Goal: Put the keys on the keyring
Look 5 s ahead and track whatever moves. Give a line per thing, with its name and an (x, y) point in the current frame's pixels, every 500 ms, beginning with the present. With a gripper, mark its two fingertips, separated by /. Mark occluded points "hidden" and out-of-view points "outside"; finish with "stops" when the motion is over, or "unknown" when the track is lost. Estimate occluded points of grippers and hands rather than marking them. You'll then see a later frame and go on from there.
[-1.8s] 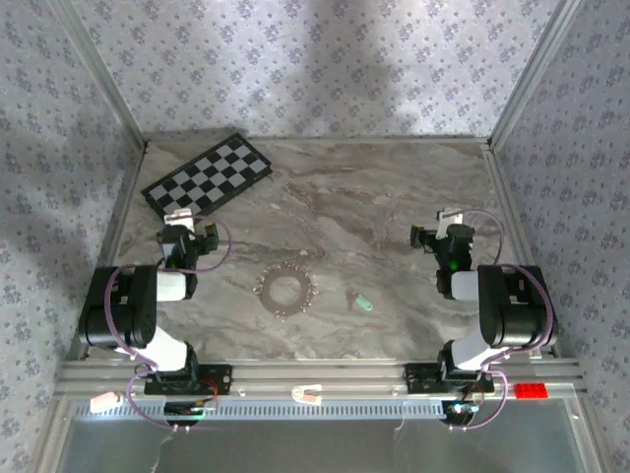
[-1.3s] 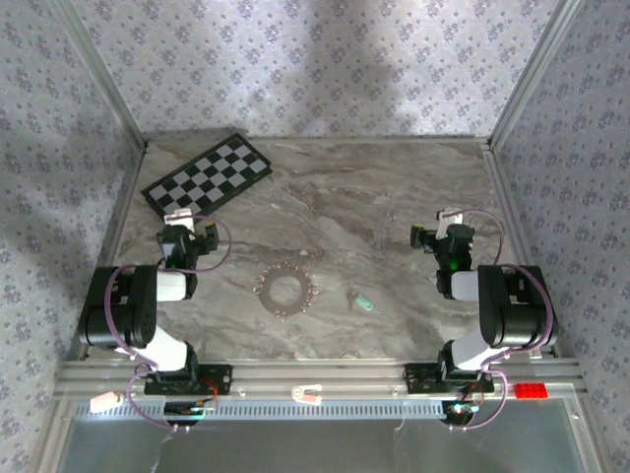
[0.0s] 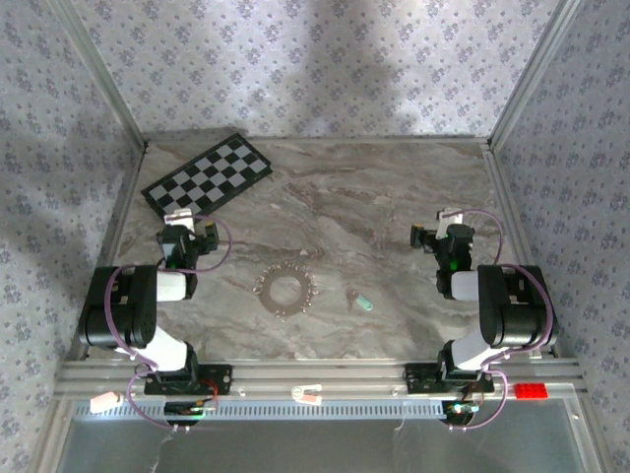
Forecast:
robot's left gripper: (172, 231)/(206, 225) (172, 231)/(206, 225) (172, 231)/(206, 225) (167, 228)/(201, 221) (168, 218)/(205, 210) (220, 248)/(252, 244) (249, 282)/(275, 284) (257, 306)/(275, 308) (261, 310)/(275, 312) (282, 305)/(293, 309) (291, 297)/(301, 301)
robot's right gripper: (420, 226)/(453, 228) (420, 226)/(453, 228) (420, 226)/(453, 228) (424, 219)/(459, 222) (417, 215)/(456, 216) (378, 248)/(414, 241) (350, 279)/(383, 266) (348, 299)/(380, 287) (345, 301)/(375, 291) (347, 297)/(376, 289) (350, 296)/(378, 289)

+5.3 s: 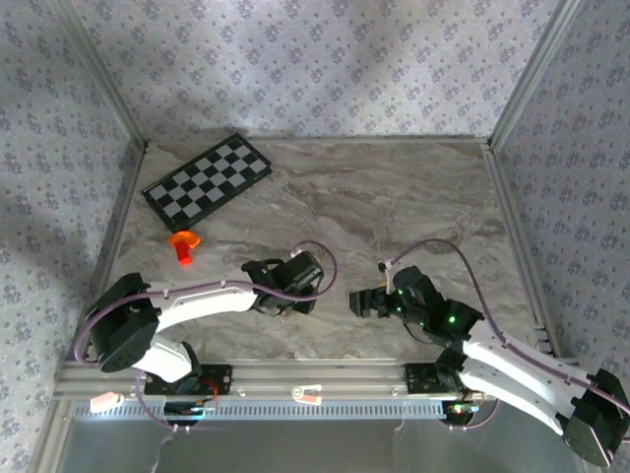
robot's left gripper: (299, 295)/(309, 298) (294, 285)/(304, 288) (285, 281)/(295, 282) (283, 286)/(293, 286) (283, 282)/(294, 284) (283, 282)/(295, 284) (283, 282)/(295, 284) (283, 282)/(295, 284) (283, 283)/(294, 285) (283, 282)/(294, 284) (286, 278)/(295, 281)
robot's right gripper: (351, 296)/(380, 288) (352, 301)/(376, 294) (338, 295)/(355, 287) (323, 290)/(331, 286) (318, 291)/(325, 288) (316, 294)/(321, 292) (314, 294)/(318, 292) (311, 294)/(314, 292) (311, 296)/(312, 295) (314, 296)/(314, 296) (314, 289)/(314, 289)

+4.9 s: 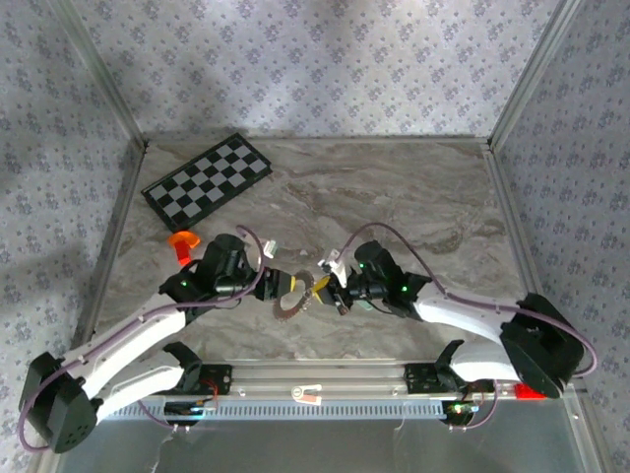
metal disc with keyrings: (294, 295) (302, 297) (310, 299) (315, 300) (318, 302) (321, 303) (321, 303) (322, 297) (323, 293) (324, 299) (323, 302)
robot's left gripper: (284, 278)/(294, 280) (296, 280)/(302, 284) (308, 280)/(313, 287) (310, 283)/(314, 290) (308, 287)/(312, 295) (308, 274)/(313, 289) (309, 276)/(315, 290) (311, 280)/(316, 294) (315, 287)/(318, 299) (308, 285)/(312, 296) (303, 278)/(308, 290)
robot's right gripper: (313, 292)/(313, 292) (314, 281)/(314, 280) (316, 282)/(316, 281) (318, 280)/(318, 279) (323, 277)/(323, 276) (321, 284)/(322, 284) (322, 282)/(322, 282) (323, 278)/(323, 278) (326, 274)/(326, 274) (327, 278)/(327, 277) (325, 283)/(325, 283)

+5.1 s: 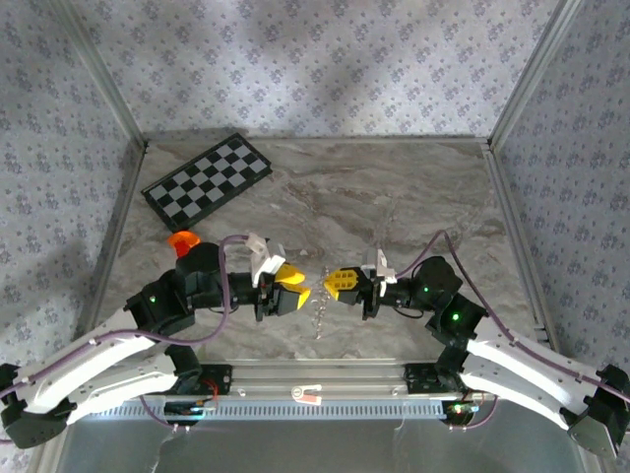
metal disc with keyrings: (323, 303) (323, 304) (324, 305) (324, 305) (326, 299) (323, 309) (301, 312) (308, 310) (315, 303) (314, 307) (314, 310)
robot's left gripper: (303, 277)/(309, 290) (310, 282)/(316, 295) (315, 285)/(318, 294) (315, 287)/(317, 293) (316, 288)/(316, 288) (311, 290)/(311, 290) stops
robot's right gripper: (325, 283)/(325, 283) (325, 285)/(325, 284) (325, 284)/(325, 284) (325, 284)/(325, 284) (325, 282)/(325, 282) (329, 284)/(332, 269) (333, 288)/(335, 281) (324, 297)/(324, 296) (320, 306)/(320, 304) (313, 319)/(313, 316) (322, 331)/(321, 307)

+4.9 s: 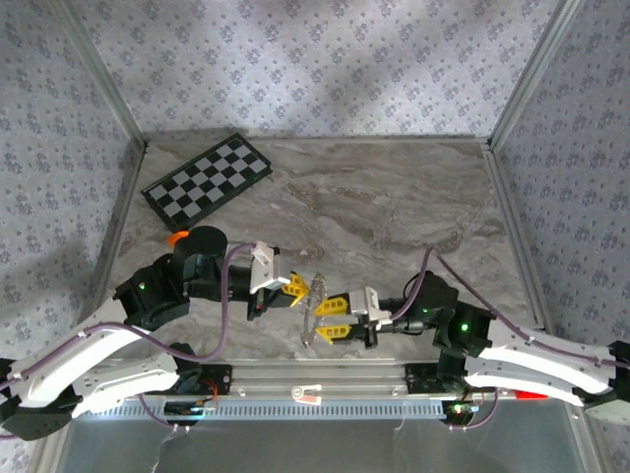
metal disc with keyrings: (314, 309) (312, 314) (310, 313) (311, 311) (312, 310) (313, 311) (312, 318) (312, 322) (313, 317) stops
robot's right gripper: (316, 330)/(315, 315) (320, 328)/(322, 293) (317, 328)/(318, 299) (315, 333)/(313, 309) (331, 323)/(332, 298) (322, 313)/(324, 296) (321, 303)/(323, 289) (315, 300)/(316, 292) (315, 297)/(315, 296) (315, 302)/(315, 301) (320, 299)/(320, 299)

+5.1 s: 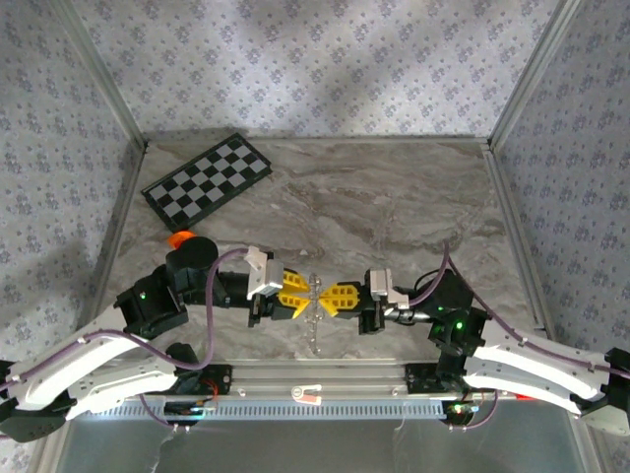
robot's left gripper: (309, 290)/(310, 301) (312, 290)/(312, 300) (315, 293)/(315, 298) (316, 296)/(316, 297) (317, 295)/(317, 295) (313, 289)/(313, 290) (301, 293)/(301, 293) (299, 297)/(299, 297) stops
robot's right gripper: (320, 299)/(320, 299) (322, 300)/(322, 300) (322, 300)/(322, 300) (323, 300)/(323, 300) (324, 303)/(324, 292) (340, 300)/(348, 268) (371, 265)/(392, 256) (369, 286)/(389, 285) (361, 285)/(378, 284) (353, 286)/(365, 284) (352, 290)/(361, 289)

